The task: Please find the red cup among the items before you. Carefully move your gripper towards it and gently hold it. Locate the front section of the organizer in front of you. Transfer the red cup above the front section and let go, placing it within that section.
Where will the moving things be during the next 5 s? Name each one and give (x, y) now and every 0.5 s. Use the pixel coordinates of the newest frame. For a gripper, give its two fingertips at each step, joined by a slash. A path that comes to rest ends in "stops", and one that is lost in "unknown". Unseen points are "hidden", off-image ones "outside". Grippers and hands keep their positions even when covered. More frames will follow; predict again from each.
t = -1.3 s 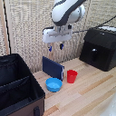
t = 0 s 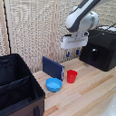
red cup: (72, 76) (72, 76) (72, 76) (72, 76) (73, 76) (74, 74) (76, 63) (79, 55) (73, 53) (62, 51) (50, 49)
gripper: (78, 54)/(70, 56) (83, 62)/(74, 63) (84, 69)/(76, 71) (84, 76)/(76, 78) (82, 76)/(77, 78) (79, 75)/(79, 75) (81, 64)/(80, 64) (84, 56)/(83, 56) (78, 55)/(78, 55) (67, 51)/(66, 51) (56, 51)/(55, 51)

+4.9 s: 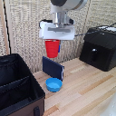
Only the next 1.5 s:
red cup: (52, 49) (40, 51) (26, 62) (17, 82)
gripper: (58, 51)/(57, 51) (47, 53)/(46, 53) (34, 64)/(34, 64) (24, 83)/(24, 83)

